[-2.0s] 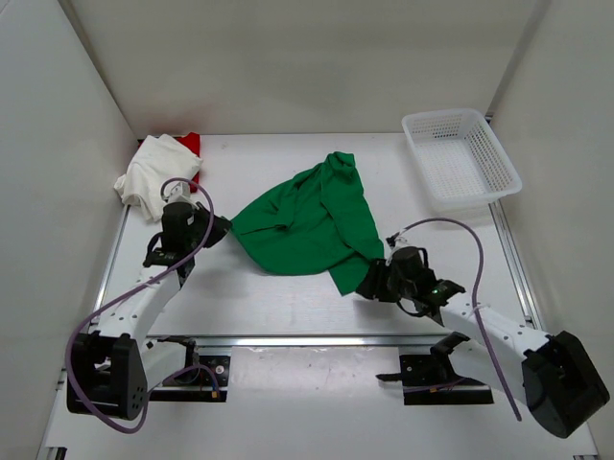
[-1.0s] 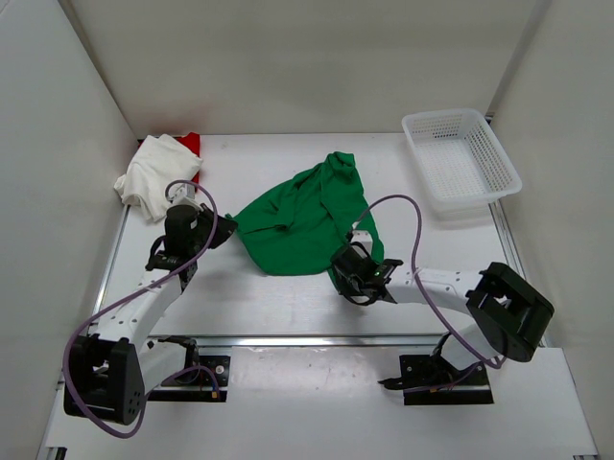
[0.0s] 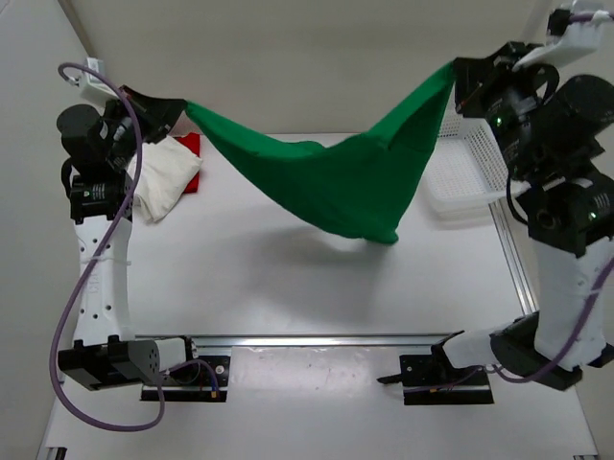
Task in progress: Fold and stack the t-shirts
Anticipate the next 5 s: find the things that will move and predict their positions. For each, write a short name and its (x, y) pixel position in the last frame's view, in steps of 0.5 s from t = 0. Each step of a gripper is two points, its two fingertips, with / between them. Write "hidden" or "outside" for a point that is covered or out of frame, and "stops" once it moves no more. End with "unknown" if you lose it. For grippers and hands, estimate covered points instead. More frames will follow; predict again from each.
green t-shirt: (341, 172) (311, 196) (309, 110) (302, 167) (305, 221) (306, 201) (307, 174) (307, 167) (307, 161) (306, 177) (306, 197)
robot's left gripper: (184, 100)/(184, 100) (208, 152)/(208, 152) (179, 75)/(179, 75) (193, 186)/(193, 186) (203, 256)/(203, 256) (208, 250)/(208, 250) (158, 82)/(158, 82) (185, 137)/(185, 137) (207, 119)/(207, 119) (160, 77)/(160, 77) (190, 219)/(190, 219)
robot's right gripper: (449, 60)/(453, 60) (394, 109)/(397, 109) (448, 10)/(451, 11) (407, 206)/(410, 207) (387, 282)/(389, 282) (408, 270)/(410, 271) (438, 107)/(443, 106) (429, 94)/(433, 94) (396, 82)/(399, 82) (441, 39)/(444, 39) (401, 229)/(403, 229)

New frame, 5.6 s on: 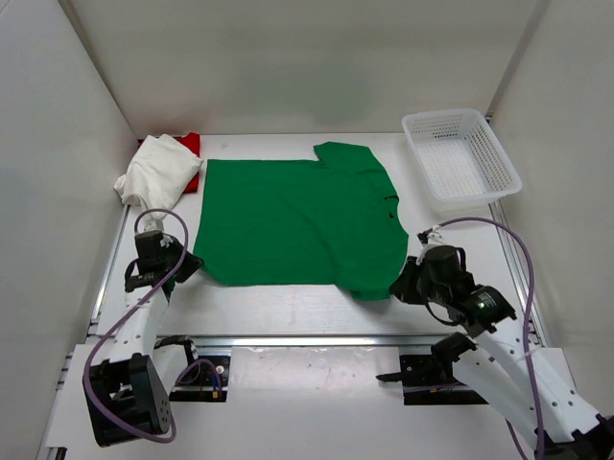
green t-shirt: (305, 220) (305, 215) (305, 204) stops
robot's left gripper: (201, 260)/(201, 260) (204, 245)/(204, 245) (200, 225)/(200, 225) (199, 222)/(199, 222) (193, 221)/(198, 214) (213, 258)/(216, 252) (216, 252)/(216, 252) (212, 249)/(212, 249) (206, 244)/(206, 244) (213, 224)/(213, 224) (228, 238)/(228, 238)
robot's right gripper: (391, 289)/(394, 289) (398, 235)/(401, 236) (399, 203)/(401, 203) (394, 190)/(396, 191) (380, 181)/(384, 182) (399, 220)/(406, 223) (399, 236)/(408, 240) (405, 240)/(408, 241) (411, 232)/(417, 235) (390, 231)/(393, 231) (381, 239)/(383, 239)

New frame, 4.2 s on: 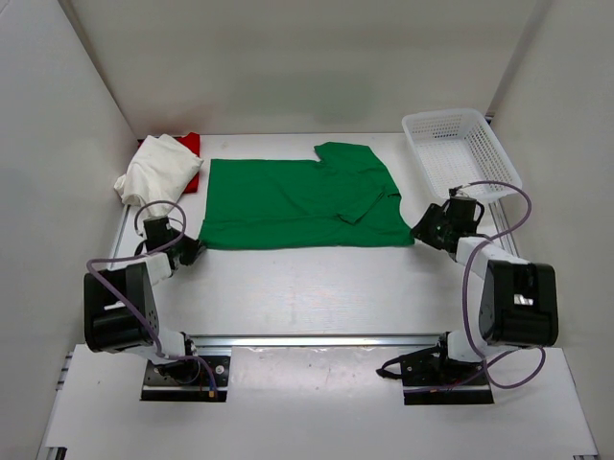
green t-shirt: (305, 200) (305, 201) (307, 210) (311, 224) (311, 224) (311, 224) (311, 224) (311, 225) (310, 229) (305, 245) (305, 245)
robot's left gripper: (204, 245)/(204, 245) (231, 220)/(231, 220) (220, 246)/(220, 246) (221, 265)/(221, 265) (253, 250)/(253, 250) (254, 257)/(254, 257) (255, 256)/(255, 256) (274, 254)/(274, 254) (272, 260)/(272, 260) (258, 273)/(258, 273) (264, 251)/(265, 251)
robot's right gripper: (411, 231)/(420, 236) (383, 229)/(385, 230) (385, 250)/(387, 251) (393, 272)/(396, 274) (356, 261)/(364, 263) (357, 247)/(364, 250) (354, 221)/(356, 222) (354, 221)/(356, 221) (336, 263)/(338, 262) (336, 283)/(339, 282) (357, 186)/(363, 186)

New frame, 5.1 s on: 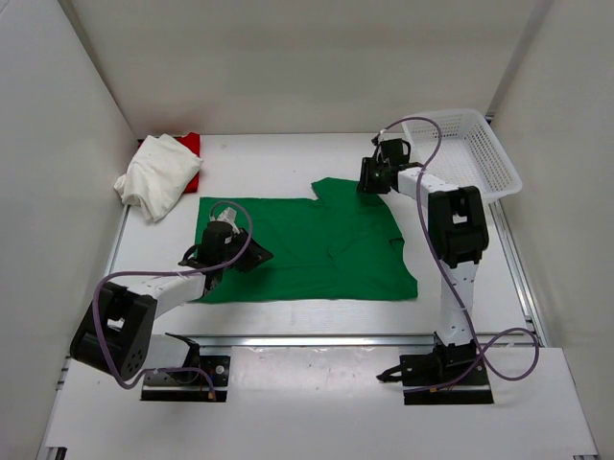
robot's left gripper: (270, 255)/(271, 254) (272, 257)/(273, 257) (271, 256)/(272, 256) (267, 254)/(268, 253) (265, 254)/(266, 254) (265, 254)/(266, 254) (263, 252)/(264, 252) (258, 244)/(259, 243) (224, 215)/(233, 205) (202, 215)/(214, 202) (194, 205)/(206, 196)
robot's right gripper: (357, 190)/(367, 191) (357, 177)/(370, 177) (360, 188)/(362, 188) (345, 232)/(350, 231) (372, 213)/(377, 214) (355, 214)/(360, 215) (350, 167)/(353, 167) (346, 191)/(360, 189) (349, 165)/(361, 166) (349, 171)/(361, 171) (350, 172)/(360, 171)

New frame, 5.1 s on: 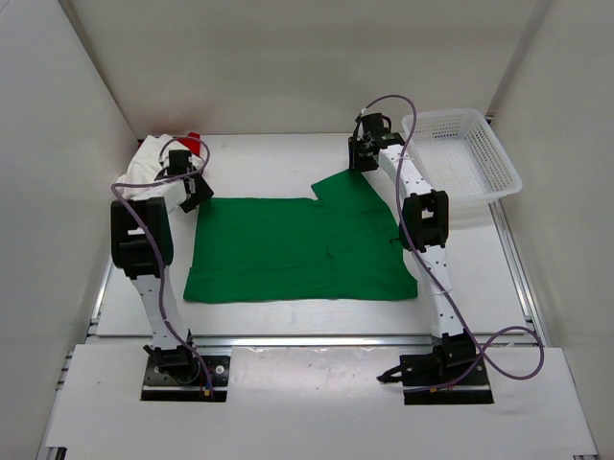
green t-shirt: (305, 244) (305, 244) (305, 243) (303, 245) (300, 253) (301, 260) stops
robot's left gripper: (195, 206)/(207, 197) (203, 201)/(203, 201) (202, 203)/(202, 203) (202, 196)/(202, 196) (201, 208)/(201, 208) (198, 217)/(198, 217) (198, 241)/(198, 241) (201, 250)/(201, 250) (192, 231)/(192, 231) (194, 250)/(194, 250) (195, 241)/(195, 241)
robot's right gripper: (350, 172)/(359, 172) (352, 174)/(355, 174) (352, 164)/(355, 164) (361, 191)/(363, 191) (375, 218)/(377, 219) (389, 254)/(392, 254) (395, 280)/(398, 281) (359, 245)/(368, 246) (346, 235)/(359, 234) (344, 240)/(347, 240) (345, 261)/(347, 261)

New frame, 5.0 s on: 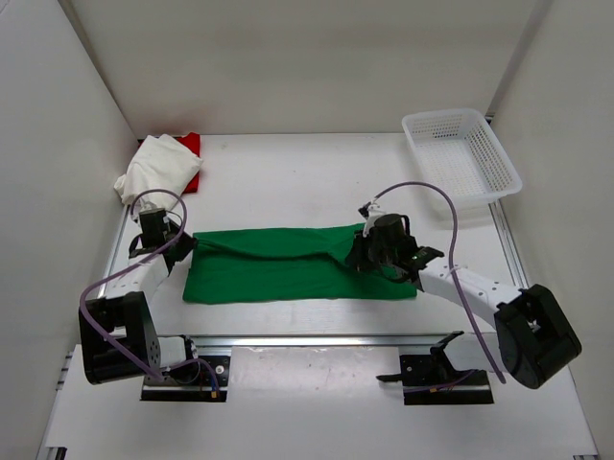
robot's left gripper: (195, 241)/(195, 241) (192, 239)/(192, 239) (180, 245)/(182, 242) (210, 249)/(211, 248) (201, 265)/(202, 264) (233, 245)/(234, 244) (290, 263)/(291, 263) (305, 283)/(306, 283) (306, 289)/(307, 289) (310, 291)/(311, 291) (307, 284)/(307, 284)
robot's right gripper: (345, 261)/(347, 261) (347, 293)/(353, 291) (382, 245)/(390, 247) (384, 238)/(391, 241) (392, 223)/(394, 225) (386, 234)/(390, 235) (393, 269)/(404, 272) (385, 276)/(395, 279) (391, 274)/(401, 278) (389, 278)/(392, 279) (393, 285)/(396, 286)

